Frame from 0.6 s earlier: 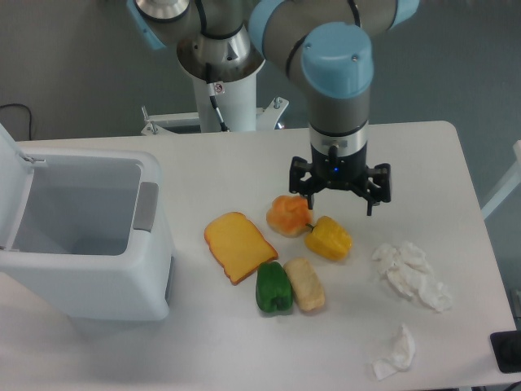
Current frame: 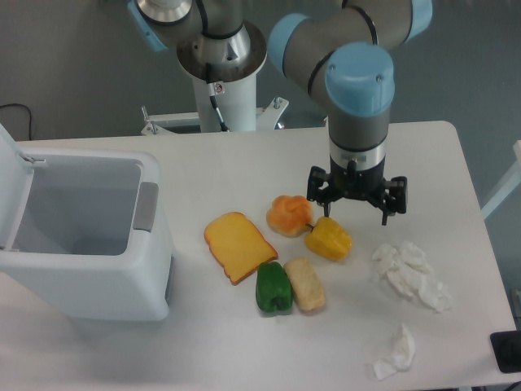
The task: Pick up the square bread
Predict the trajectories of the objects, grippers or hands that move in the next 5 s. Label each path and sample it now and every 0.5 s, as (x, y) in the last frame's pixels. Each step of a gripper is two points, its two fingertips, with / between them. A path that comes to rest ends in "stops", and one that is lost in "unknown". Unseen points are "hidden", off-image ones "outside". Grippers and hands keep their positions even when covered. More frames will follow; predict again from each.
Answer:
green bell pepper: (274, 288) (274, 288) (274, 288) (274, 288) (272, 289) (266, 289) (261, 291) (262, 291) (261, 293) (254, 299) (253, 300)
gripper: (382, 219)/(329, 211) (372, 234)/(323, 232) (357, 252)/(311, 257) (348, 259)/(303, 264) (338, 272)/(294, 277) (328, 276)/(285, 282) (325, 280)/(282, 286) (318, 282)/(293, 285) (312, 284)/(300, 285) (342, 280)/(297, 287) (337, 277)/(293, 283)

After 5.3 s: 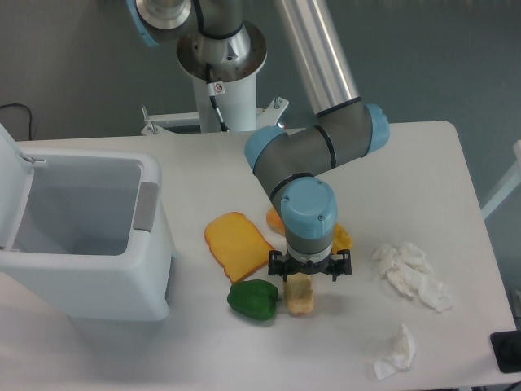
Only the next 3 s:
pale rectangular bread piece: (298, 288) (298, 288) (298, 289) (302, 291) (310, 292) (315, 288) (324, 270)
gripper: (332, 277)/(287, 277) (326, 279)/(283, 271) (322, 279)/(279, 271) (307, 278)/(297, 276) (320, 284)/(309, 281) (323, 277)/(313, 272) (338, 258)/(328, 252)

